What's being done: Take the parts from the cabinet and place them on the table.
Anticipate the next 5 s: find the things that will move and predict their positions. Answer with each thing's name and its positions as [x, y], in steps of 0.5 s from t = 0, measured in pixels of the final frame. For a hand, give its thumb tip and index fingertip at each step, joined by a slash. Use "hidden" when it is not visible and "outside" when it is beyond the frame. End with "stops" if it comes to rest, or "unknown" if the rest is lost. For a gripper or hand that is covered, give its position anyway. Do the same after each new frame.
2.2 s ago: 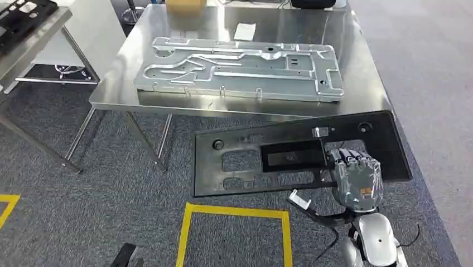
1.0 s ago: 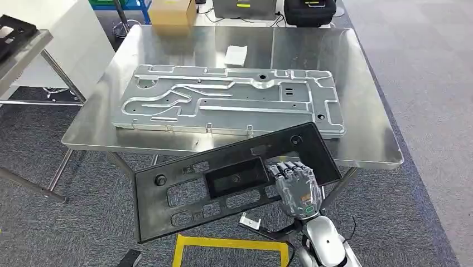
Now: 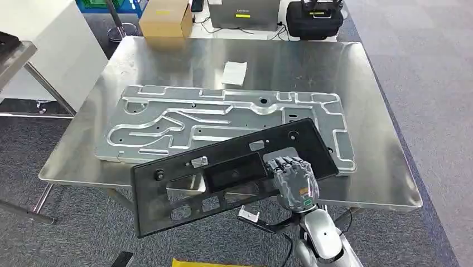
black plastic panel: [230, 173] [273, 147] [279, 141] [276, 140] [271, 141] [272, 141] [274, 141] [277, 139] [270, 125] [268, 109] [269, 93]
right robot hand: [271, 179]/[268, 163] [306, 160]/[306, 144] [306, 149]/[306, 132] [306, 146]/[308, 122] [308, 145]/[318, 115] [288, 133]/[312, 84] [316, 139]/[350, 69] [386, 187]/[424, 112] [399, 225]/[421, 174] [400, 243]/[410, 195] [391, 249]/[394, 189]

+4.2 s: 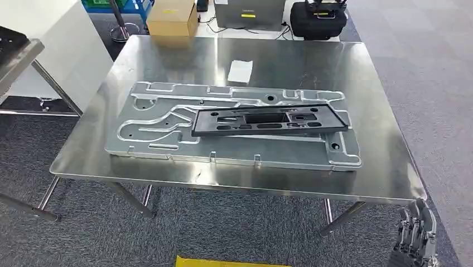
black plastic panel: [267, 119] [268, 103] [270, 86] [269, 69] [264, 52] [275, 40] [273, 28] [271, 17] [276, 13] [310, 14] [353, 22]
right robot hand: [405, 240]/[420, 199] [396, 245]/[404, 193] [387, 251]/[388, 187] [381, 255]/[377, 184] [378, 255]/[374, 187] [358, 250]/[356, 187] [344, 229]/[340, 171] [331, 209]/[325, 155] [323, 210]/[321, 160] [321, 226]/[322, 175] [322, 229]/[324, 178]

